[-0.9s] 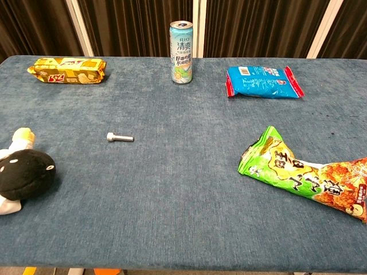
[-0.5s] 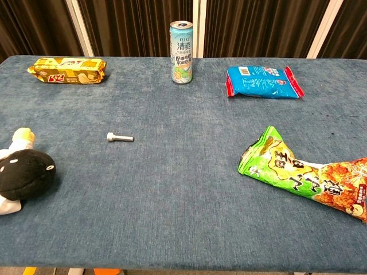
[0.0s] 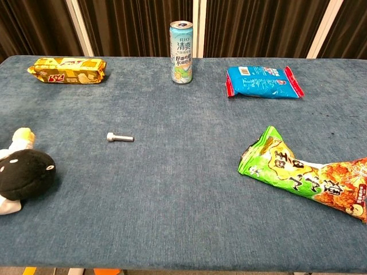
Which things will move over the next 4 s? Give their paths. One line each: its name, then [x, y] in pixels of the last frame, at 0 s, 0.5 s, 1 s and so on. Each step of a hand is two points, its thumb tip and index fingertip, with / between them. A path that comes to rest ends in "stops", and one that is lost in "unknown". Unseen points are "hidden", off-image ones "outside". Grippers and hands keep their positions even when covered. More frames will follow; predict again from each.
silver metal bolt: [120, 137] [120, 137] [120, 137] [120, 137] [120, 137] [121, 136] [124, 125] [120, 122] [118, 122]
five-fingered robot hand: outside [97, 137]/[116, 113] [109, 142]/[122, 124] [122, 146]/[130, 133] [127, 145]/[132, 136] [129, 142]/[132, 134] [128, 128]/[130, 121] [122, 122]/[124, 117] [121, 126]/[128, 116]

